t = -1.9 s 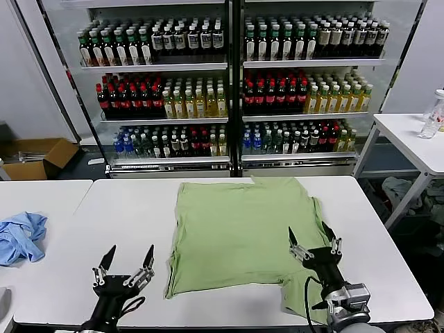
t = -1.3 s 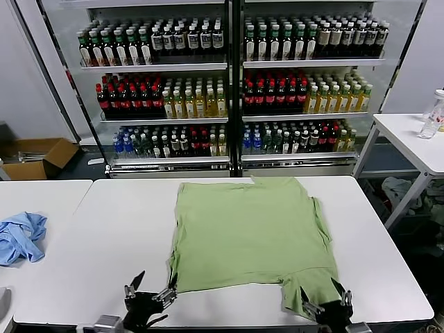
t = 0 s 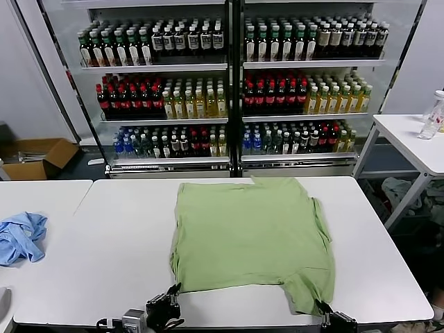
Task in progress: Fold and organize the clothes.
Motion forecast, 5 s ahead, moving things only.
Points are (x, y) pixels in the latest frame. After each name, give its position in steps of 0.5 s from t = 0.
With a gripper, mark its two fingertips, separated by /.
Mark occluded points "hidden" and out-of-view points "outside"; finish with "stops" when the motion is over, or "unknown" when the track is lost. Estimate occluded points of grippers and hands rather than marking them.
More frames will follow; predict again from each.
green shirt: (253, 240) (251, 230) (248, 220) (247, 216) (248, 217) (247, 220) (246, 225) (244, 236) (241, 247) stops
robot's left gripper: (179, 281)/(180, 281) (172, 256)/(173, 256) (176, 234)/(177, 234) (170, 225)/(181, 225) (165, 238)/(189, 238) (178, 244)/(187, 244) (174, 253)/(176, 253) (155, 267)/(160, 267) (138, 247)/(159, 246) (149, 215)/(173, 215) (159, 205)/(181, 206)
robot's right gripper: (318, 298)/(316, 299) (320, 248)/(318, 248) (307, 217)/(306, 218) (312, 216)/(297, 221) (333, 234)/(307, 239) (321, 244)/(310, 246) (316, 261)/(314, 261) (323, 274)/(313, 277) (332, 230)/(306, 235) (313, 199)/(290, 201) (296, 193)/(275, 194)

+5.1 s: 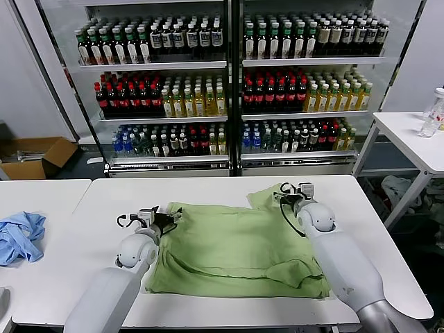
green shirt: (241, 250) (240, 249) (240, 248) (239, 245) (239, 251) (241, 263) (242, 263) (236, 262) (208, 258) (194, 252) (212, 251)
robot's left gripper: (160, 206)/(182, 207) (170, 210)/(180, 210) (175, 208)/(176, 208) (170, 201)/(172, 201) (168, 214)/(169, 214) (167, 235)/(177, 235) (155, 245)/(179, 246) (162, 251)/(171, 252) (123, 243)/(125, 243) (139, 221)/(141, 220) (191, 216)/(192, 215)
robot's right gripper: (294, 194)/(274, 195) (283, 199)/(275, 199) (280, 191)/(279, 191) (288, 185)/(287, 185) (305, 208)/(303, 208) (314, 237)/(303, 238) (321, 245)/(294, 248) (315, 242)/(287, 246) (310, 230)/(283, 234) (306, 223)/(279, 228) (307, 221)/(280, 226)

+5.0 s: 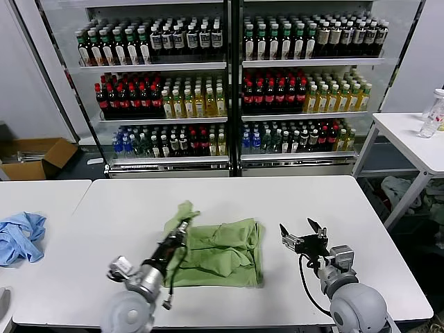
green shirt: (212, 251) (219, 251) (219, 254) (220, 254) (222, 254) (219, 254) (204, 250) (177, 240) (151, 229) (202, 214) (172, 216)
robot's left gripper: (191, 216)/(192, 215) (228, 224)/(235, 221) (202, 233)/(222, 229) (174, 244)/(197, 243) (183, 250)/(197, 248) (193, 248)/(195, 247) (167, 235)/(168, 235) (113, 206)/(114, 206) (161, 212)/(162, 212) (221, 196)/(222, 195) (166, 189)/(168, 188)
robot's right gripper: (307, 221)/(280, 226) (309, 221)/(282, 226) (312, 221)/(284, 225) (314, 223)/(286, 226) (314, 223)/(286, 227) (315, 222)/(287, 226) (319, 218)/(290, 222) (319, 215)/(291, 219) (323, 209)/(294, 213) (323, 207)/(294, 210) (323, 205)/(295, 208)

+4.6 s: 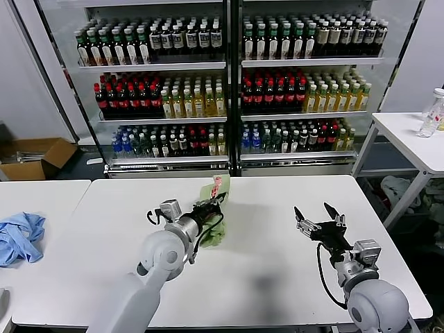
green shirt: (212, 212) (162, 217) (113, 222) (120, 225) (142, 227) (159, 228) (159, 228) (160, 228) (166, 227) (207, 219) (228, 217)
robot's left gripper: (224, 194)/(225, 193) (141, 188)/(143, 188) (97, 187)/(99, 188) (156, 209)/(157, 210) (197, 200)/(209, 203) (142, 187)/(168, 188) (94, 202)/(124, 199) (81, 206)/(112, 202) (84, 208)/(115, 204) (94, 209)/(124, 206) (117, 205)/(146, 204)
robot's right gripper: (324, 206)/(295, 209) (322, 205)/(294, 208) (320, 207)/(291, 210) (327, 205)/(298, 208) (315, 204)/(287, 207) (258, 210)/(233, 214) (219, 221)/(195, 224) (201, 224)/(183, 226) (200, 222)/(196, 223) (245, 212)/(242, 213) (294, 196)/(277, 200)

